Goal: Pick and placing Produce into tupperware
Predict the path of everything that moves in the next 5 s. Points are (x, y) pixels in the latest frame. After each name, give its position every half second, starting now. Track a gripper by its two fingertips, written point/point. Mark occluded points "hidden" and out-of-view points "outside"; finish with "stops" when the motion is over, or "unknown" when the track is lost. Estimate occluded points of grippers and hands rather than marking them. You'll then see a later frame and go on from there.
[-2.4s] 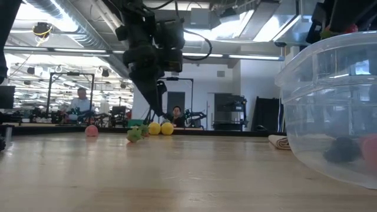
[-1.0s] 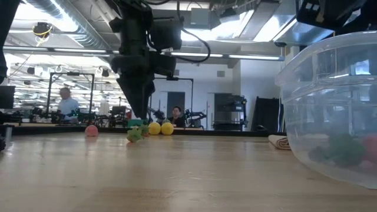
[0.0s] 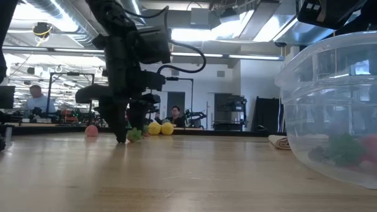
orange-red toy strawberry: (134, 135) (138, 135) (166, 128) (207, 136) (215, 137) (216, 138) (216, 138) (216, 138) (216, 137) (230, 95) (264, 67)
robot's left gripper: (139, 140)/(125, 142) (136, 141)/(129, 143) (162, 120)/(161, 120) (168, 105)/(168, 105) (188, 66)/(188, 66) (186, 66)/(187, 66) (186, 67)/(186, 67) (185, 68)/(185, 68) stops
robot's right gripper: outside/(336, 19) outside/(336, 19) outside/(288, 22) (260, 12)/(264, 28) (238, 62)/(239, 65) (216, 100)/(212, 100) (201, 120)/(200, 122) (206, 128)/(205, 129) (205, 128)/(205, 128) (220, 108)/(220, 108) (242, 21)/(242, 21)

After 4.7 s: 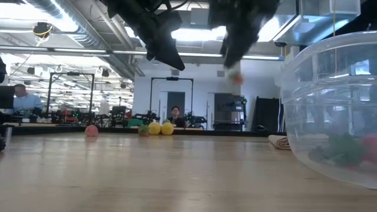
orange-red toy strawberry: (236, 78) (282, 59) (329, 40) (349, 82) (351, 147) stops
robot's left gripper: (183, 69)/(184, 69) (181, 71)/(181, 71) (164, 75)/(162, 72) (144, 79)/(137, 73) (141, 79)/(126, 71) (142, 80)/(129, 70) (138, 19)/outside (97, 47)/(79, 30) (101, 39)/(89, 13) (102, 76)/(98, 58) (82, 103)/(75, 80)
robot's right gripper: (226, 68)/(226, 68) outside outside (327, 71)/(327, 71) (344, 72)/(334, 81) (335, 33)/(320, 56) (304, 37)/(294, 54) (286, 41)/(279, 57) (275, 38)/(270, 54) (275, 37)/(269, 54) (270, 40)/(266, 55)

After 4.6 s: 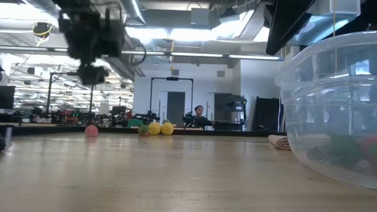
dark toy blackberry: (1, 143) (1, 143) (1, 143) (1, 143) (1, 143) (1, 143) (5, 143) (12, 142) (14, 140) (9, 140) (8, 139)
robot's left gripper: (94, 84)/(89, 64) (82, 105)/(73, 84) (77, 110)/(61, 91) (42, 138)/(14, 116) (19, 143)/outside (23, 149)/outside (37, 152)/outside (30, 152)/(2, 147) (21, 150)/(12, 148) (16, 149)/(15, 149) (27, 144)/(8, 139)
robot's right gripper: (276, 39)/(271, 55) (269, 39)/(265, 54) (260, 32)/(258, 49) (253, 24)/(251, 44) stops

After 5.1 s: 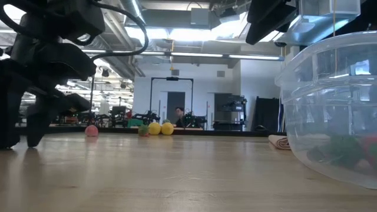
dark toy blackberry: (8, 139) (6, 139) (6, 138) (14, 138) (64, 125) (132, 67) (196, 13) (194, 15) (194, 16) (194, 19) (194, 19)
robot's left gripper: (33, 144)/(8, 139) (15, 147)/outside (23, 148)/outside (23, 147)/(6, 146) (71, 129)/(62, 127) (177, 53)/(177, 54) (200, 16)/(202, 16) (198, 19)/(200, 19) stops
robot's right gripper: (252, 23)/(250, 43) (252, 23)/(250, 43) (252, 23)/(250, 43) (252, 23)/(250, 43) (230, 30)/(242, 50) (214, 6)/(223, 22) (217, 7)/(225, 18) (218, 14)/(225, 23) (200, 17)/(213, 33) (195, 8)/(207, 27) (187, 5)/(198, 26)

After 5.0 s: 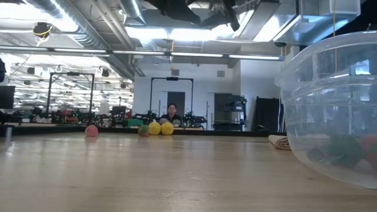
red toy strawberry: (349, 151) (349, 151) (349, 151) (349, 151) (349, 151) (349, 151) (347, 151) (337, 150) (329, 148) stops
orange-red toy strawberry: (351, 147) (351, 147) (351, 147) (351, 147) (351, 147) (351, 147) (351, 147) (346, 147) (342, 147) stops
dark toy blackberry: (194, 19) (196, 19) (218, 25) (239, 31) (274, 37) (318, 43) (353, 70) (359, 95) (350, 115) (339, 143) (339, 143)
robot's left gripper: (196, 19)/(198, 20) (197, 18)/(199, 19) (197, 18)/(199, 19) (188, 40)/(189, 40) (175, 40)/(172, 30) (158, 70)/(158, 62) (139, 83)/(137, 74) (135, 85)/(126, 73) (92, 89)/(65, 72) (52, 81)/outside (33, 97)/outside
robot's right gripper: (187, 5)/(198, 26) (186, 11)/(193, 24) (188, 15)/(192, 21) (203, 33)/(206, 39) (279, 11)/(272, 22) outside/(306, 6) outside/(362, 90) outside/(352, 106) outside/(341, 86) outside/(256, 18) outside/(240, 22)

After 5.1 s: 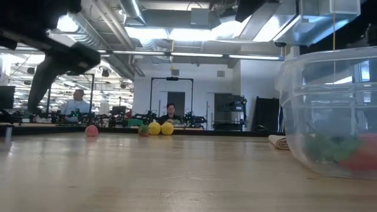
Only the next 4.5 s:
red toy strawberry: hidden hidden hidden hidden hidden (199, 35) hidden (240, 1) hidden hidden
robot's left gripper: (30, 107)/outside (18, 140)/outside outside outside (43, 133)/(16, 132) (159, 76)/(149, 73) outside outside outside outside
robot's right gripper: outside/(240, 22) outside/(240, 22) outside/(241, 23) outside/(245, 20) outside/(246, 19) outside outside outside outside outside

